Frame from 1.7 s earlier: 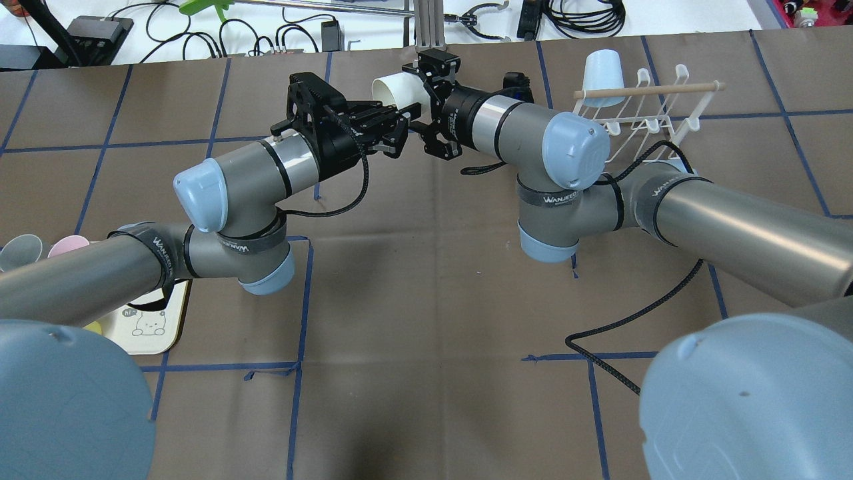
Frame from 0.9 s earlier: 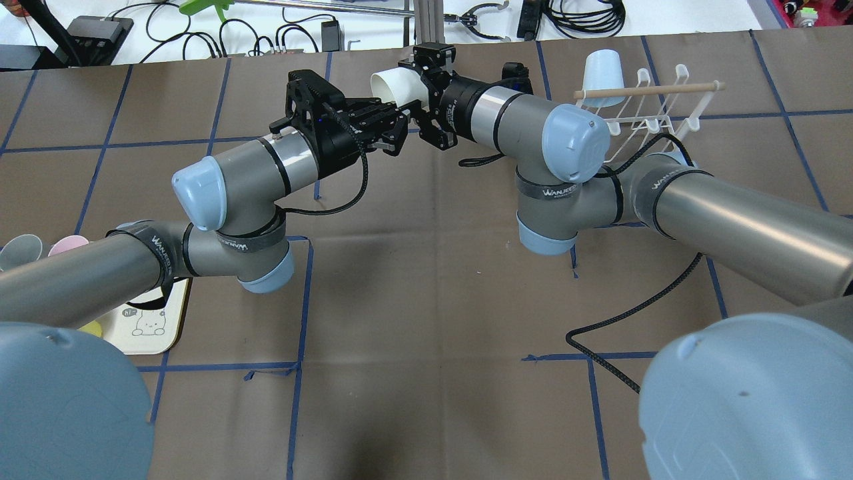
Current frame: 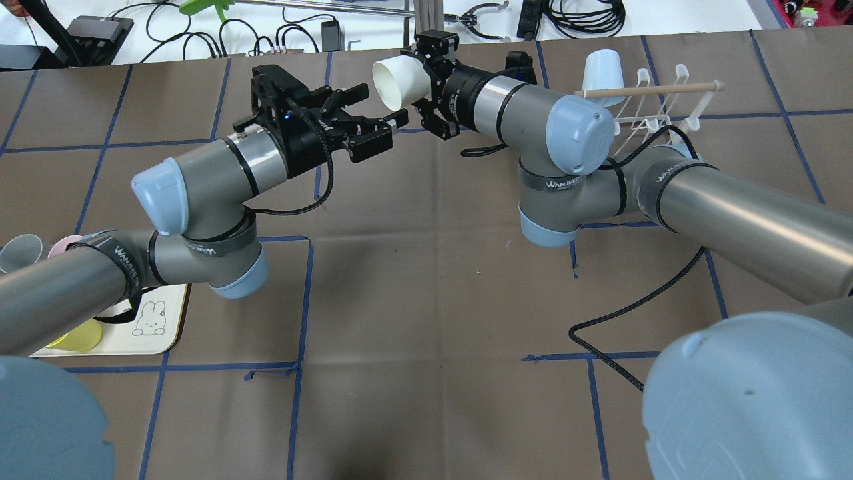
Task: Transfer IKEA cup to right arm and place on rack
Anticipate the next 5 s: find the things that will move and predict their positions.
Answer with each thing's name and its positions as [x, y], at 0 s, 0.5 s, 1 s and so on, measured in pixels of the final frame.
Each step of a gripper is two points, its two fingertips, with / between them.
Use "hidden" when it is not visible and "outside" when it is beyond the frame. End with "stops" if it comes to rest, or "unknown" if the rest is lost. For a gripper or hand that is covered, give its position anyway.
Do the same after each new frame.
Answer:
white cup: [401, 81] [457, 36] [521, 12] hidden hidden hidden [716, 12] [711, 18] [706, 24] [699, 30] [693, 37]
robot's left gripper: [369, 90]/[406, 113] [318, 86]/[352, 106] [284, 68]/[322, 71] [244, 91]/[295, 82] [193, 137]/[257, 128] [177, 170]/[245, 163] [173, 170]/[239, 166] [183, 160]/[249, 156] [193, 159]/[258, 155] stops
robot's right gripper: [406, 52]/[409, 95] [448, 0]/[462, 38] outside outside outside [690, 2]/outside [687, 13]/[728, 8] [681, 25]/[720, 22] [679, 24]/[717, 21] [670, 32]/[707, 29] [663, 42]/[699, 39]

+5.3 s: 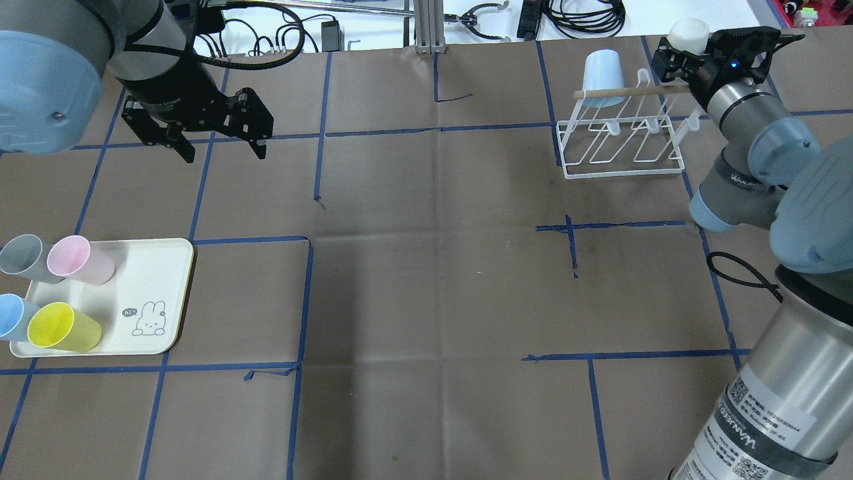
white cup: [689, 40] [683, 59] [677, 77] [676, 83] [676, 83] [676, 83] hidden hidden hidden hidden hidden
robot's right gripper: [663, 42]/[700, 39] [661, 39]/[710, 35] [670, 15]/[722, 10] outside outside [584, 45]/[644, 42] [583, 146]/[647, 145] [574, 188]/[645, 181] stops

